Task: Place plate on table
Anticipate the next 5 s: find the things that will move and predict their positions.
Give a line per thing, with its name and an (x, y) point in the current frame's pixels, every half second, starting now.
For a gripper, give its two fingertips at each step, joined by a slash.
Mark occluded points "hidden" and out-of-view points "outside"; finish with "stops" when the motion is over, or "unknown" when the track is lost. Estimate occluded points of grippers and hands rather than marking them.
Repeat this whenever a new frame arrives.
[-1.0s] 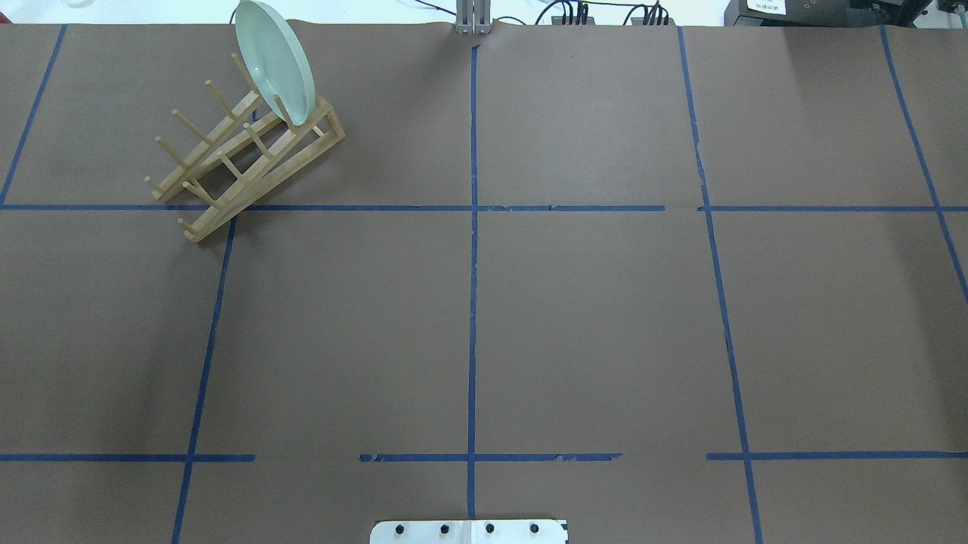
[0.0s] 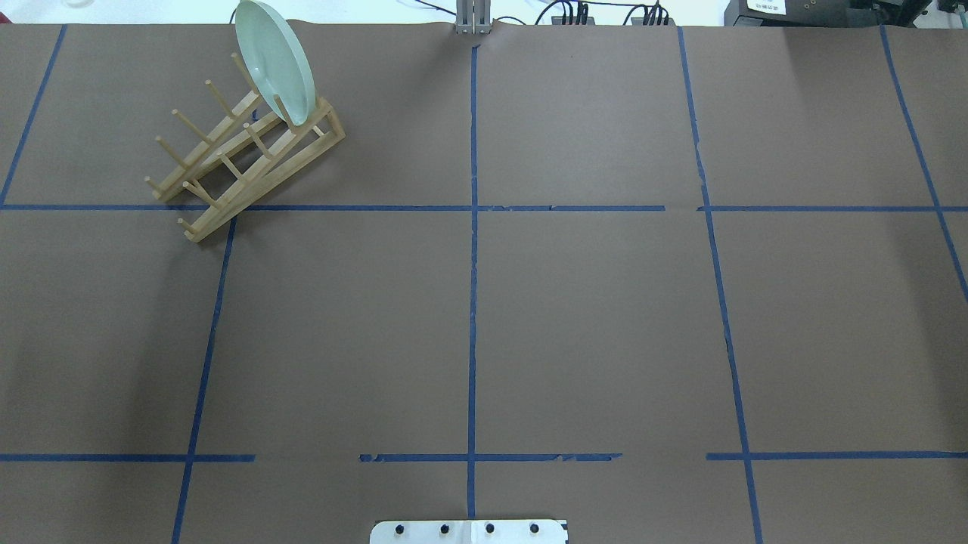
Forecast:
pale green plate: (275, 62) (275, 62) (275, 62) (275, 62) (275, 62) (275, 62) (275, 62) (275, 34) (275, 6) (312, 107) (322, 231)
robot's left gripper: outside outside outside/(37, 27) (159, 30)/outside (236, 58)/(257, 10) (257, 38)/outside (273, 18)/outside outside outside (341, 41)/(342, 40) (360, 204)/(361, 203)

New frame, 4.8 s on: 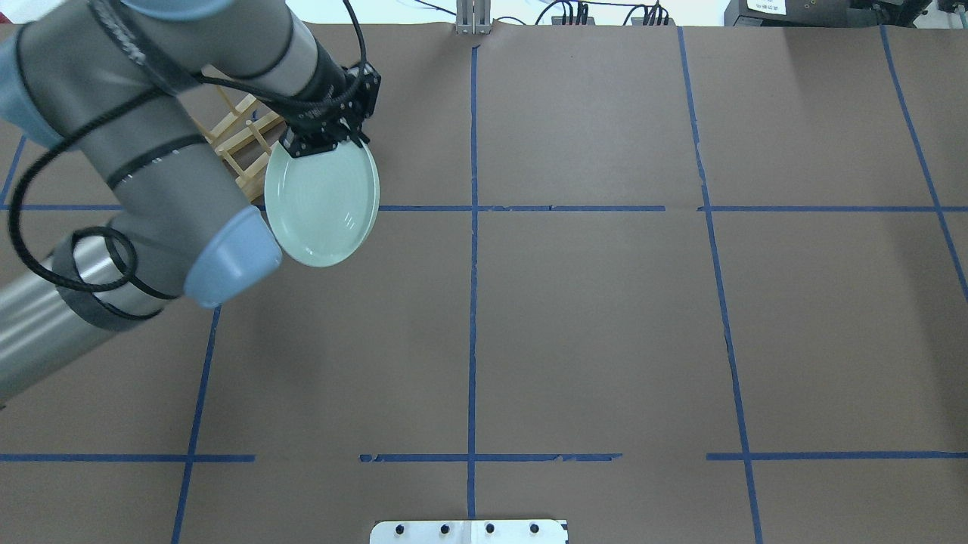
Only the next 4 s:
pale green plate: (322, 199) (321, 277) (328, 315) (336, 349) stops
robot's left gripper: (360, 141)/(361, 140) (367, 263)/(368, 263) (384, 316)/(386, 316) (377, 311)/(400, 302) (240, 141)/(311, 127) outside/(2, 18) outside outside outside

